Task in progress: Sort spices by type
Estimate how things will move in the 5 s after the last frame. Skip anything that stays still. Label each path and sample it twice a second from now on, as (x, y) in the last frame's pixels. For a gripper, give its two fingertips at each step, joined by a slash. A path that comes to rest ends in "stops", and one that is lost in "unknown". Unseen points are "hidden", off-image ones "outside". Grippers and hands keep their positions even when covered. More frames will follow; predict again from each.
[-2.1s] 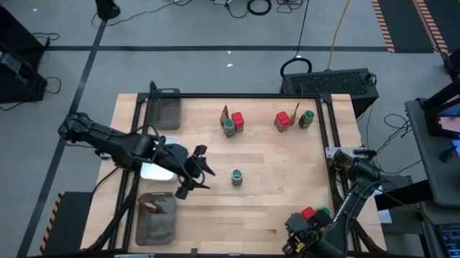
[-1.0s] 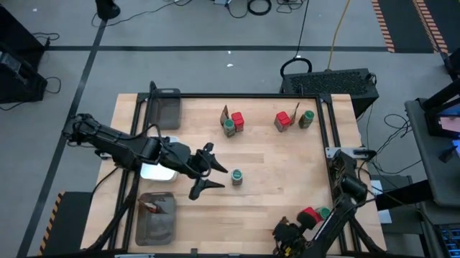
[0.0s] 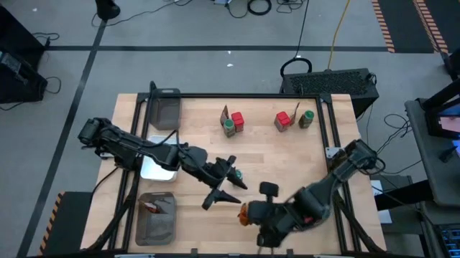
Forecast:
orange spice packet: (245, 214) (236, 211) (232, 210) (232, 204) (223, 185) (205, 174) (198, 182) (178, 212) (165, 216) (155, 226) (146, 230)
robot's left gripper: (247, 191)/(240, 205) (242, 201)/(233, 213) (238, 205)/(237, 207) (239, 201)/(239, 201) (226, 180)/(226, 180) (206, 170)/(206, 170) (201, 186)/(201, 186) (183, 212)/(183, 212) (168, 209)/(168, 209) (156, 224)/(156, 224) (138, 229)/(138, 229)
robot's right gripper: (249, 215)/(249, 215) (238, 212)/(238, 212) (236, 209)/(236, 209) (237, 211)/(237, 207) (257, 210)/(259, 197) (254, 203)/(257, 190) (253, 203)/(255, 191) (251, 203)/(253, 190) (248, 202)/(251, 189) (241, 206)/(242, 193) (220, 214)/(224, 201)

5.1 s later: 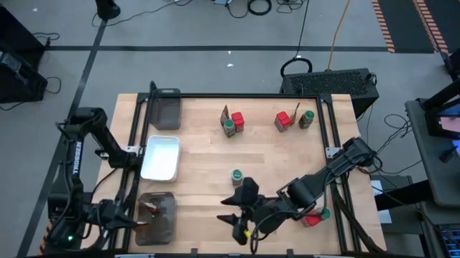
orange spice packet: (144, 231) (147, 224) (149, 221) (148, 220) stops
robot's left gripper: (138, 227)/(138, 227) (144, 223)/(144, 223) (148, 220)/(148, 220) (148, 221)/(148, 221) (148, 221)/(147, 222) (146, 221)/(142, 230) (143, 224)/(137, 235) (164, 189)/(161, 200) (190, 136)/(191, 145) (199, 101)/(202, 107) (197, 87)/(199, 93)
robot's right gripper: (217, 216)/(221, 204) (212, 221)/(217, 211) (211, 222)/(216, 211) (211, 222)/(216, 211) (211, 222)/(216, 211) (211, 222)/(216, 211) (211, 222)/(216, 210) (213, 206)/(218, 196) (229, 147)/(234, 138) (262, 99)/(269, 92) (283, 85)/(292, 82)

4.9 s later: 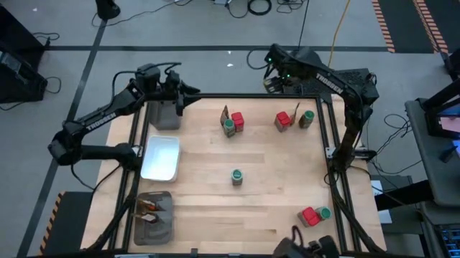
robot's right gripper: (280, 86)/(289, 82) (293, 87)/(302, 85) (298, 89)/(308, 89) (295, 91)/(304, 93) (295, 97)/(305, 99) (293, 104)/(302, 105) (289, 106)/(298, 108) (288, 107)/(296, 109) (289, 110)/(295, 111) (291, 111)/(293, 111) (291, 112)/(291, 112)

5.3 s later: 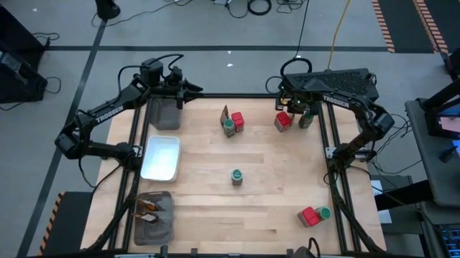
brown spice packet: (291, 113) (290, 110) (289, 110) (289, 111) (288, 113) (288, 113) (288, 113) (285, 108) (275, 112) (262, 124) (252, 135)
robot's left gripper: (203, 90)/(203, 95) (203, 90)/(203, 95) (203, 90)/(203, 95) (203, 92)/(204, 97) (204, 93)/(204, 98) (204, 93)/(204, 98) (204, 93)/(204, 98) (204, 90)/(205, 95) (205, 91)/(205, 96) (211, 100)/(211, 106) (211, 122)/(212, 126)
robot's right gripper: (292, 112)/(292, 112) (291, 109)/(291, 109) (287, 109)/(290, 109) (282, 111)/(290, 111) (282, 115)/(288, 115) (285, 115)/(285, 115) (286, 115)/(286, 115) (283, 108)/(283, 108) (272, 100)/(272, 100) (254, 120)/(254, 120) (249, 134)/(249, 134)

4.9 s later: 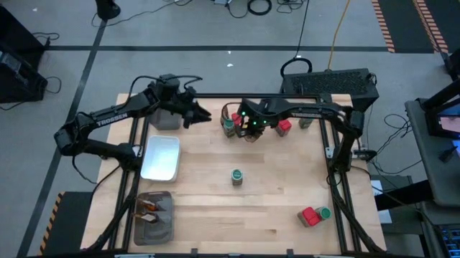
brown spice packet: (252, 134) (252, 137) (252, 139) (251, 141) (250, 141) (250, 141) (250, 141) (251, 141) (247, 134) (214, 153) (194, 158)
robot's left gripper: (211, 117)/(211, 122) (214, 129)/(216, 134) (216, 128)/(216, 134) (228, 124)/(227, 130) (253, 124)/(251, 132) (256, 134)/(254, 142) (252, 135)/(250, 143) (251, 138)/(250, 138) (248, 130)/(248, 130) (210, 148)/(210, 148) (168, 168)/(168, 168)
robot's right gripper: (249, 132)/(249, 132) (248, 139)/(250, 138) (246, 138)/(254, 133) (257, 128)/(266, 122) (285, 112)/(295, 108) (296, 115)/(306, 111) (298, 115)/(307, 109) (298, 115)/(308, 109) (298, 113)/(308, 107) (284, 112)/(293, 106) (245, 128)/(254, 124)

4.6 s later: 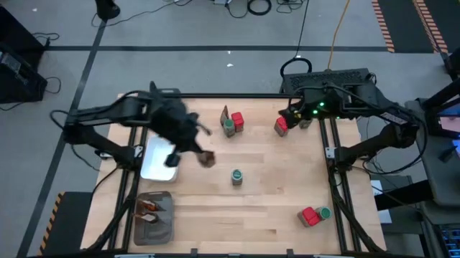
brown spice packet: (206, 158) (191, 158) (184, 159) (192, 161) (202, 163) (205, 164) stops
robot's left gripper: (201, 153)/(201, 153) (170, 164)/(170, 164) (191, 159)/(191, 159) (203, 158)/(203, 158) (206, 159)/(206, 159) (205, 160)/(207, 166) (206, 152)/(204, 164) (207, 153)/(198, 158) (209, 147)/(200, 152) stops
robot's right gripper: (278, 113)/(287, 108) (240, 134)/(248, 130) (231, 148)/(241, 144) (234, 148)/(244, 143) (241, 149)/(251, 143) (242, 151)/(252, 145) (243, 153)/(253, 146) (244, 156)/(253, 149) (243, 160)/(252, 154) (228, 170)/(236, 163) (224, 169)/(224, 169)

